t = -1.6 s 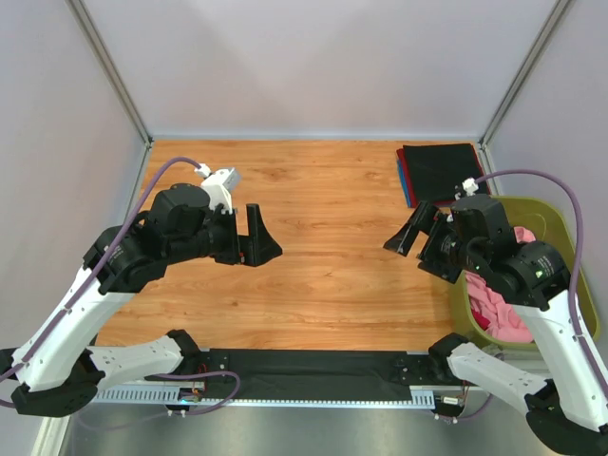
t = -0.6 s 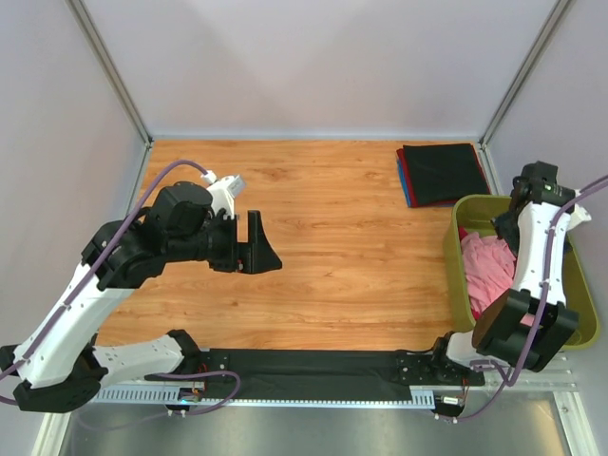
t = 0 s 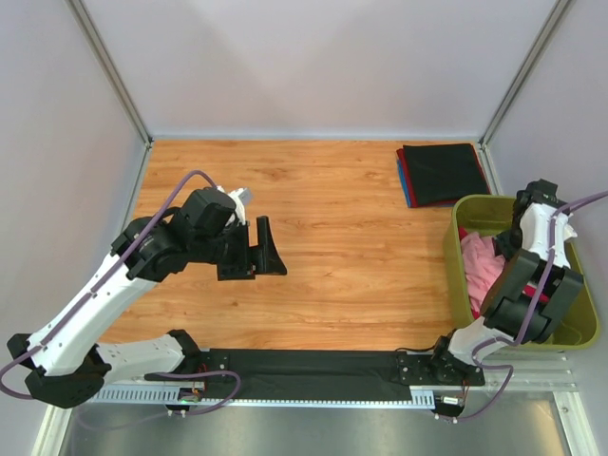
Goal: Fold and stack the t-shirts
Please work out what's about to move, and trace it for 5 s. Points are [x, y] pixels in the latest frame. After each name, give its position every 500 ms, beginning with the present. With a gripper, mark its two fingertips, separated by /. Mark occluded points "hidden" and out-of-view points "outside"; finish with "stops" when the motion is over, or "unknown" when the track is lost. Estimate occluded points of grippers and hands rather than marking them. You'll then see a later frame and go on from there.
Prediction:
pink t-shirt: [502, 287] [495, 203] [489, 120] [352, 266] [324, 295] [323, 295] [323, 295] [323, 291] [325, 261] [331, 259] [326, 285]
robot's left gripper: [257, 275]/[286, 270] [257, 271]/[284, 271] [245, 258]/[273, 257] [217, 263]/[246, 258] [237, 292]/[264, 283] [263, 305]/[285, 294] [264, 313]/[284, 304] [282, 293]/[282, 293] [288, 219]/[288, 219] [251, 304]/[251, 304] [249, 300]/[262, 299]
robot's right gripper: [499, 258]/[507, 270] [522, 235]/[522, 235] [533, 91]/[533, 91] [355, 207]/[355, 207] [358, 282]/[371, 287] [357, 293]/[375, 297] [325, 238]/[343, 241] [321, 251]/[324, 252] [353, 188]/[353, 188] [372, 290]/[381, 292] [367, 248]/[379, 252]

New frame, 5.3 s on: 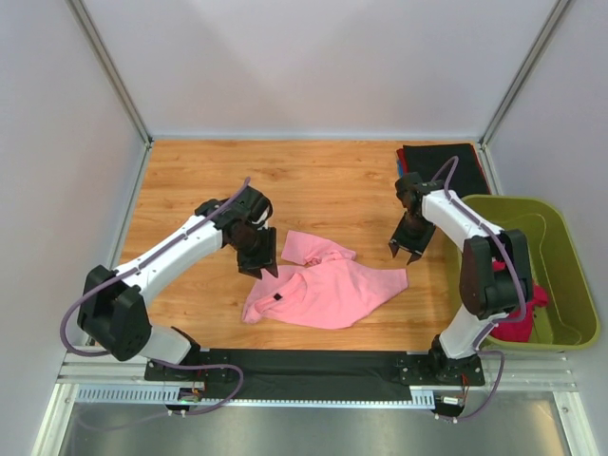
pink t-shirt: [323, 286] [323, 286] [323, 286] [320, 286] [313, 284] [313, 284] [335, 247] [306, 265] [294, 280] stops
robot's left gripper: [263, 277]/[277, 275] [295, 273]/[308, 273] [299, 268]/[312, 271] [300, 258]/[314, 260] [291, 268]/[305, 269] [310, 271]/[310, 271] [298, 229]/[298, 229] [260, 291]/[260, 291] [227, 297]/[243, 287] [253, 238]/[267, 234] [250, 237]/[262, 235]
robot's right gripper: [396, 257]/[407, 263] [393, 263]/[406, 268] [394, 268]/[406, 272] [385, 248]/[385, 248] [360, 217]/[360, 217] [372, 230]/[372, 230] [437, 172]/[437, 172] [315, 160]/[315, 160] [278, 227]/[289, 228] [339, 211]/[353, 214] [343, 225]/[357, 227]

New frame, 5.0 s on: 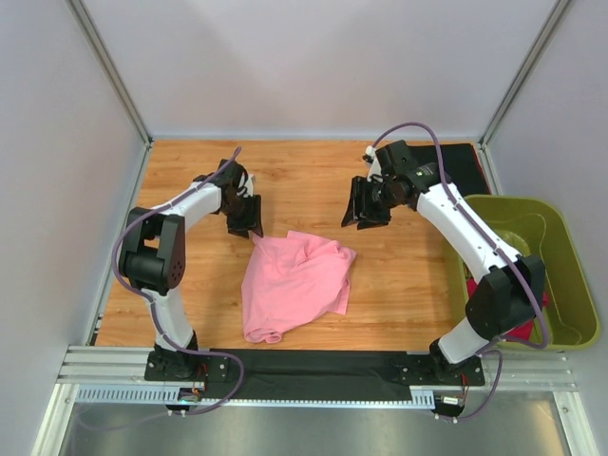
pink t-shirt: [294, 282] [294, 282] [294, 282] [289, 280] [283, 276] [276, 272] [289, 205] [335, 264] [337, 275] stops
robot's left gripper: [250, 237]/[262, 235] [258, 235]/[266, 234] [255, 236]/[264, 236] [245, 227]/[245, 227] [192, 227]/[192, 227] [183, 233]/[183, 233] [175, 175]/[175, 175] [206, 275]/[206, 275] [197, 280]/[197, 280] stops
robot's right gripper: [343, 225]/[357, 227] [349, 227]/[362, 229] [349, 227]/[363, 230] [359, 237]/[373, 240] [338, 262]/[351, 264] [337, 269]/[339, 270] [379, 167]/[379, 167] [402, 299]/[411, 302] [388, 243]/[399, 246] [391, 232]/[402, 237] [393, 238]/[403, 243]

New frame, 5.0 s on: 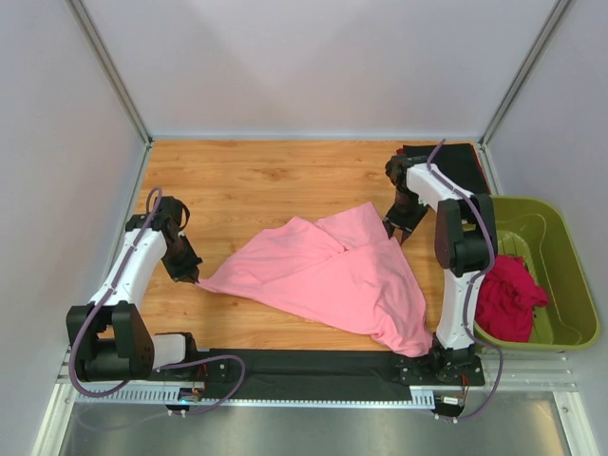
pink t-shirt: [337, 275] [337, 275] [337, 275] [337, 275] [343, 245] [292, 200] [273, 251] [296, 248] [298, 242] [299, 235] [299, 233]
robot's left gripper: [196, 281]/[196, 281] [196, 280]/[196, 280] [196, 280]/[196, 280] [197, 280]/[197, 280] [198, 239]/[198, 239] [119, 137]/[119, 137] [53, 195]/[53, 195] [133, 112]/[133, 112] [205, 163]/[205, 163] [212, 155]/[212, 155] [201, 157]/[201, 157]
robot's right gripper: [393, 238]/[403, 243] [392, 235]/[401, 240] [394, 236]/[401, 241] [397, 241]/[398, 241] [416, 203]/[416, 203] [501, 132]/[501, 132] [535, 173]/[535, 173] [427, 119]/[427, 119] [380, 160]/[380, 160] [383, 139]/[383, 139] [383, 141]/[383, 141]

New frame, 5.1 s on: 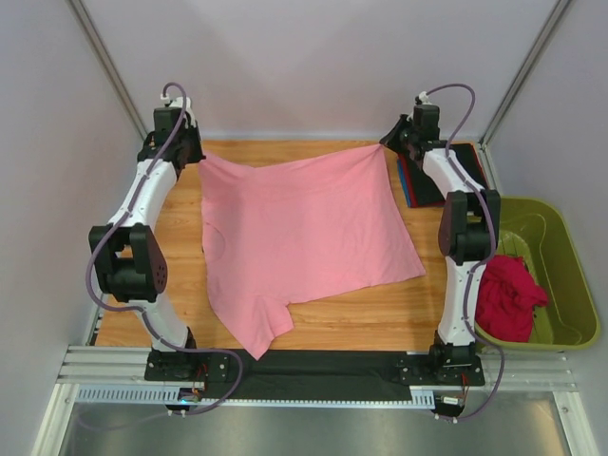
pink t-shirt: [299, 233] [269, 179] [263, 179] [279, 226] [302, 256] [301, 229] [303, 231] [306, 235] [308, 239] stops
robot's left gripper: [198, 152]/[198, 152] [132, 109]/[132, 109] [15, 169]/[15, 169] [46, 112]/[46, 112] [189, 173]/[189, 173] [194, 147]/[194, 147] [219, 183]/[219, 183] [210, 205]/[210, 205] [222, 232]/[222, 232] [231, 247]/[233, 247] [200, 228]/[212, 224]
robot's right gripper: [384, 141]/[384, 141] [418, 93]/[418, 93] [489, 127]/[489, 127] [466, 120]/[466, 120] [383, 159]/[383, 159] [375, 140]/[375, 140] [384, 135]/[384, 135] [383, 156]/[383, 156] [386, 163]/[386, 163] [386, 164]/[388, 165] [393, 167]/[399, 172]

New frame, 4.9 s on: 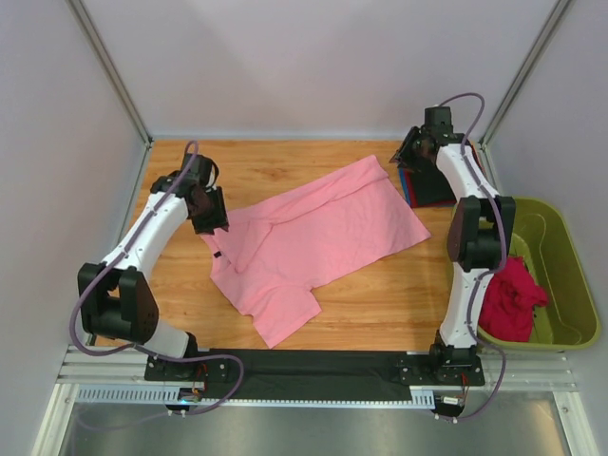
pink t-shirt: [308, 241] [308, 241] [308, 241] [291, 233] [286, 229] [285, 228] [287, 233] stops
robot's left gripper: [214, 233]/[226, 229] [192, 231]/[203, 225] [201, 231]/[201, 231] [188, 203]/[188, 203] [188, 201]/[196, 197] [207, 251]/[214, 247] [199, 279]/[205, 276] [196, 244]/[212, 237] [224, 183]/[237, 181] [232, 190]/[243, 189] [238, 195]/[247, 194]
robot's right gripper: [392, 161]/[398, 166] [388, 205]/[395, 208] [383, 218]/[389, 221] [378, 232]/[385, 235] [378, 231]/[384, 233] [392, 245]/[396, 247] [395, 250]/[399, 252] [397, 264]/[402, 266] [384, 237]/[392, 241] [375, 224]/[382, 227] [374, 221]/[382, 225]

